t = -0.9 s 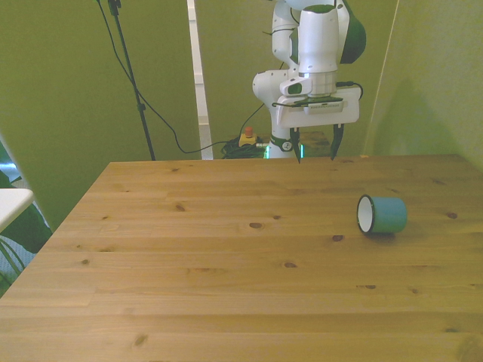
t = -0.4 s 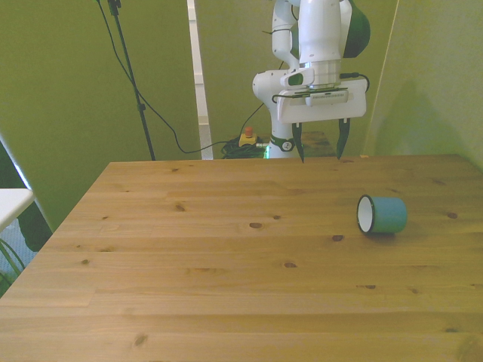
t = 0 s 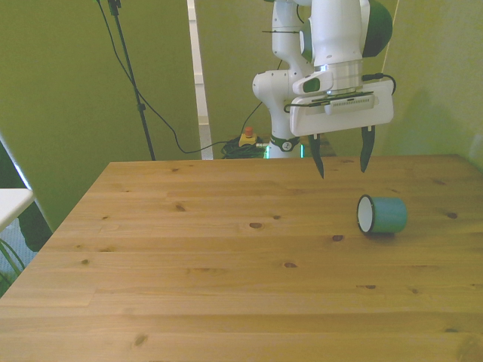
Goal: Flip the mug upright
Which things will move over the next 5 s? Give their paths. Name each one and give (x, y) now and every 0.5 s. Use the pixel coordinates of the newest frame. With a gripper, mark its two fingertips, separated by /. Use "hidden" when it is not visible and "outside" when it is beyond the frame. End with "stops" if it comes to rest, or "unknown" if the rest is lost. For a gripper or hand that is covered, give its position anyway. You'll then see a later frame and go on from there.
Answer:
teal enamel mug: (382, 215) (382, 215) (382, 215) (382, 215) (382, 215) (382, 215) (385, 215) (389, 215) (394, 215) (372, 206) (349, 197)
gripper: (324, 172)/(361, 167) (330, 192)/(365, 178) (342, 213)/(373, 193) (364, 219)/(390, 194) (387, 216)/(408, 186) (394, 210)/(413, 179) (392, 209)/(411, 179) (396, 204)/(405, 188) (402, 201)/(406, 195) (401, 186)/(401, 186) (368, 184)/(368, 184)

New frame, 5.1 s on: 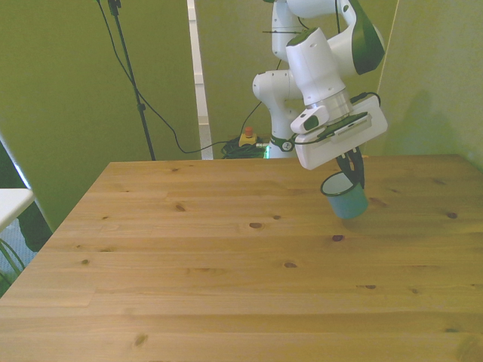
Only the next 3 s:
teal enamel mug: (345, 195) (321, 187) (304, 194) (291, 208) (288, 212) stops
gripper: (359, 184)/(359, 184) (333, 181)/(333, 181) (320, 189)/(320, 189) (308, 205)/(308, 205) (306, 208)/(306, 208) (303, 201)/(316, 201) (318, 174)/(343, 173)

